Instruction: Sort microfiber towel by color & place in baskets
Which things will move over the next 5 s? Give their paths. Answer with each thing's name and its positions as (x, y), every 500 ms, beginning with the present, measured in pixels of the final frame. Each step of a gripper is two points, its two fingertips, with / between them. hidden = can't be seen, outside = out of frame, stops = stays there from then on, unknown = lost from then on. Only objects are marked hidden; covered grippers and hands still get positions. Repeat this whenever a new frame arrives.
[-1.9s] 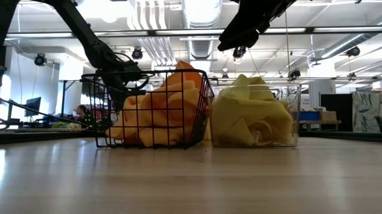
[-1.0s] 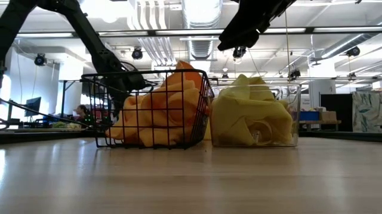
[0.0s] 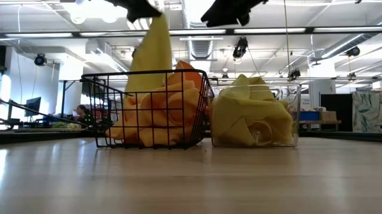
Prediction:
yellow microfiber towel: (152, 77) (161, 70) (169, 62) (169, 61) (176, 56) (195, 45) (241, 21) (250, 61) (250, 78) (253, 86) (258, 80)
robot's left gripper: (160, 18)/(160, 18) outside outside outside outside outside outside outside (169, 1)/outside (172, 6)/outside (172, 6)/outside
robot's right gripper: (204, 21)/(209, 25) (200, 12)/(205, 17) (194, 26)/(199, 27) (190, 24)/(195, 28) (181, 14)/(190, 22) outside outside (240, 16)/(240, 16) (234, 69)/(234, 69) (235, 98)/(235, 99) (249, 77)/(254, 85)

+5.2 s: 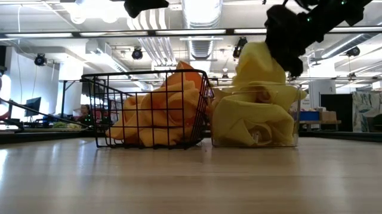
yellow microfiber towel: (260, 77) (260, 86) stops
robot's left gripper: (167, 4)/outside (163, 5)/outside (163, 7)/outside (161, 11)/(161, 3) (163, 10)/(164, 1) (164, 11)/(164, 2) outside outside outside outside outside
robot's right gripper: (252, 65)/(257, 74) (262, 89)/(267, 96) (262, 53)/(267, 63) (261, 85)/(263, 87) (249, 97)/(249, 97) (248, 69)/(251, 71) (303, 26)/(306, 41) outside outside outside outside

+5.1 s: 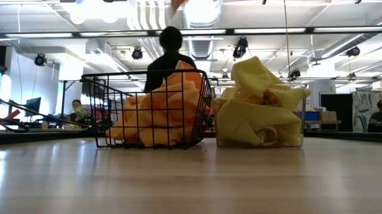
orange microfiber towel: (178, 3) (167, 57) (152, 81) (143, 96) (142, 98) (142, 100) stops
robot's left gripper: outside outside outside (155, 31)/(155, 31) (152, 84)/(152, 84) (158, 96)/(158, 96) (159, 107)/(159, 107) (156, 56)/(156, 56) (110, 19)/(110, 19) (86, 25)/(86, 25) (90, 38)/(90, 38)
robot's right gripper: outside (179, 38)/(179, 38) (177, 58)/(182, 60) (201, 29)/(206, 35) (225, 50)/(229, 56) (231, 65)/(235, 68) (230, 64)/(234, 67) (238, 36)/(239, 41) (288, 4)/(281, 15) (309, 5)/(299, 15) (326, 3)/(314, 12)

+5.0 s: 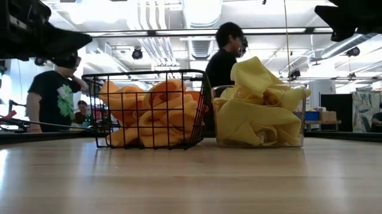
robot's left gripper: (90, 38)/(90, 38) (90, 50)/(90, 50) stops
robot's right gripper: (326, 3)/(314, 12) (318, 15)/(309, 23) (318, 18)/(309, 24) (318, 21)/(309, 28) stops

